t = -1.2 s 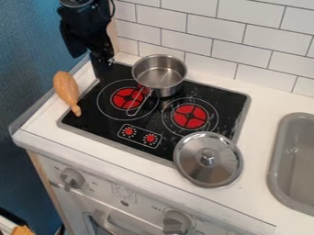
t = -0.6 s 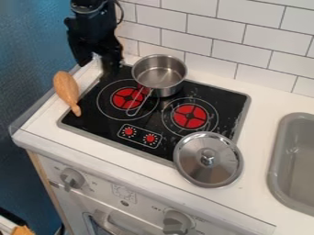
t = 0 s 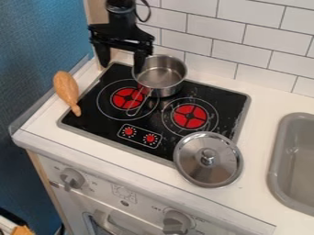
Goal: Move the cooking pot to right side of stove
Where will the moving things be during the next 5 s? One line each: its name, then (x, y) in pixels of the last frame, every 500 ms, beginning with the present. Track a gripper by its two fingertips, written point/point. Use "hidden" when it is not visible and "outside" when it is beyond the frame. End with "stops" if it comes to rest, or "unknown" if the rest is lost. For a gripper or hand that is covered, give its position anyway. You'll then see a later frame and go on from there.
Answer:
silver cooking pot: (158, 78) (158, 78) (160, 78) (162, 79) (158, 80) (154, 74) (173, 71) (210, 82) (225, 97) (230, 109) (230, 108)
black robot gripper: (105, 67)/(137, 73) (119, 72)/(151, 80) (126, 78)/(152, 84) (132, 82)/(148, 85) (132, 79)/(140, 82) (130, 72)/(135, 74) (150, 68)/(156, 70) (189, 78)/(194, 80) (202, 92)/(208, 95) (206, 103)/(211, 106) (205, 103)/(210, 106)

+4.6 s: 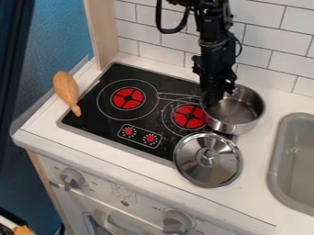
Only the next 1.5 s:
black robot gripper: (206, 103)/(211, 105) (204, 100)/(211, 104) (201, 82)/(216, 91) (199, 65)/(220, 79)

